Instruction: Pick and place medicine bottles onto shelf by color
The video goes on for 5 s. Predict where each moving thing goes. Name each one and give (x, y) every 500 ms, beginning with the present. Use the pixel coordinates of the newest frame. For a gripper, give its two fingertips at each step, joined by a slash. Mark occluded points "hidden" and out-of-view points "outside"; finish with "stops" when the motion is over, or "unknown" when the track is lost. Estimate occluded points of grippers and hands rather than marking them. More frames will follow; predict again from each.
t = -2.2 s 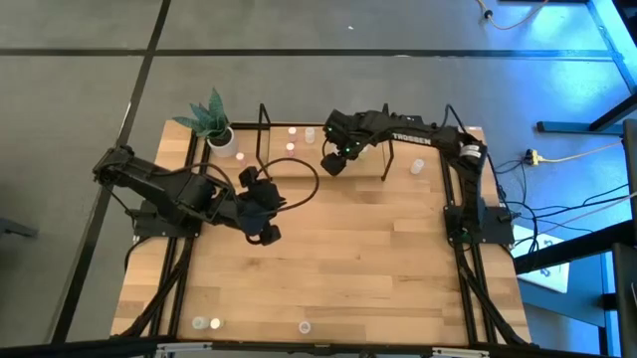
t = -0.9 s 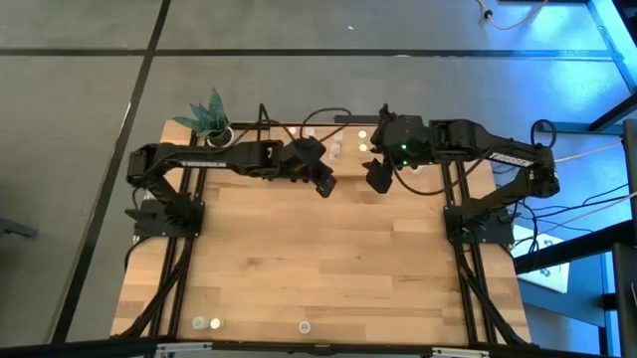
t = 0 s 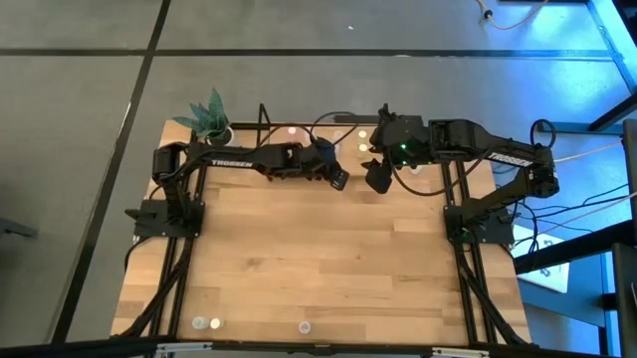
robot's left gripper: (337, 168)/(338, 169) (336, 168)/(337, 169) (329, 160)/(334, 163) (327, 156)/(340, 161) (327, 156)/(340, 160) (327, 152)/(340, 157) (328, 156)/(341, 161) stops

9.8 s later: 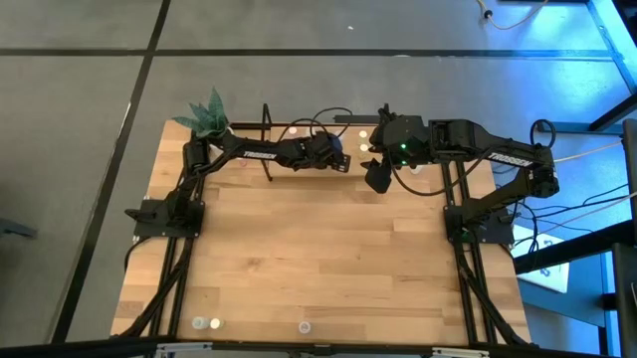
clear medicine bottle with white cap: hidden hidden hidden hidden (316, 192) (317, 199) (321, 200) (323, 201) (325, 205) stops
robot's left gripper: (330, 157)/(339, 159) (332, 160)/(340, 163) (332, 166)/(340, 170) (322, 175)/(331, 180) (307, 195)/(314, 201) (309, 200)/(314, 208) (316, 201)/(319, 209) (318, 201)/(321, 209) (321, 206)/(323, 215) stops
robot's right gripper: (361, 165)/(369, 151) (361, 165)/(369, 151) (361, 164)/(369, 151) (359, 164)/(367, 150) (358, 163)/(366, 149) (358, 163)/(366, 149) (357, 161)/(365, 148) (360, 186)/(360, 170) (349, 205)/(343, 188) (338, 212)/(332, 196) (337, 214)/(331, 197)

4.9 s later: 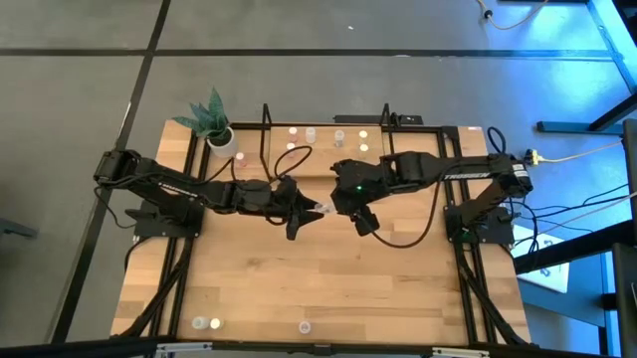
clear medicine bottle with white cap: (326, 207) (326, 207) (325, 207) (325, 207) (325, 206) (325, 205) (328, 204) (337, 202) (345, 199) (343, 183) (339, 175)
robot's left gripper: (322, 207)/(324, 216) (322, 207)/(324, 216) (322, 207)/(324, 216) (322, 207)/(324, 216) (322, 207)/(324, 215) (322, 207)/(324, 216) (322, 207)/(323, 216) (315, 214)/(317, 223) (307, 203)/(310, 213) (294, 193)/(297, 203) (294, 193)/(297, 203)
robot's right gripper: (337, 213)/(331, 196) (334, 214)/(329, 199) (334, 213)/(329, 199) (334, 212)/(330, 201) (334, 212)/(330, 202) (333, 212)/(330, 201) (337, 213)/(334, 202) (339, 214)/(337, 203) (350, 207)/(351, 197) (351, 196)/(354, 186) (351, 185)/(354, 176)

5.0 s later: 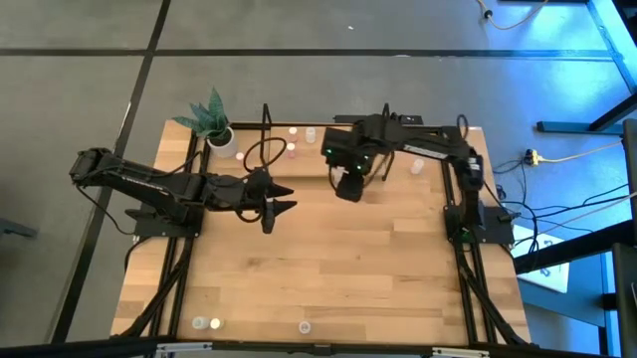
clear medicine bottle with white cap: (338, 174) (334, 168) hidden (373, 225) (374, 226) (375, 227) (378, 231) (396, 240) (421, 249) (421, 252) (419, 256)
robot's left gripper: (294, 193)/(297, 203) (293, 193)/(296, 203) (293, 193)/(296, 203) (293, 196)/(296, 206) (293, 205)/(295, 217) stops
robot's right gripper: (350, 184)/(353, 175) (344, 193)/(348, 185) (358, 222)/(360, 213) (375, 233)/(377, 224) (375, 234)/(377, 225) (376, 235)/(378, 225) (376, 238)/(379, 225) (371, 238)/(374, 223) (371, 228)/(375, 212) (388, 231)/(393, 215) (404, 247)/(413, 234)

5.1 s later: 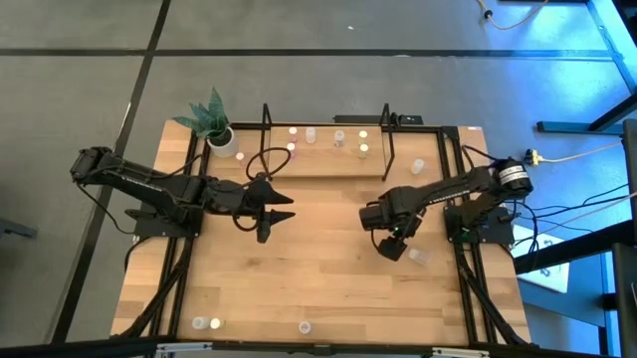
clear medicine bottle with white cap: (419, 257) (418, 258) (418, 258) (418, 258) (418, 258) (410, 255) (373, 238) (335, 220) stops
robot's right gripper: (401, 249)/(409, 236) (404, 257)/(413, 245) (405, 260)/(413, 247) (408, 260)/(415, 247) (408, 260)/(415, 248) (410, 259)/(414, 252) (375, 247)/(379, 238) (321, 215)/(327, 208) (320, 217)/(324, 209) (324, 223)/(327, 214) (325, 223)/(327, 215)

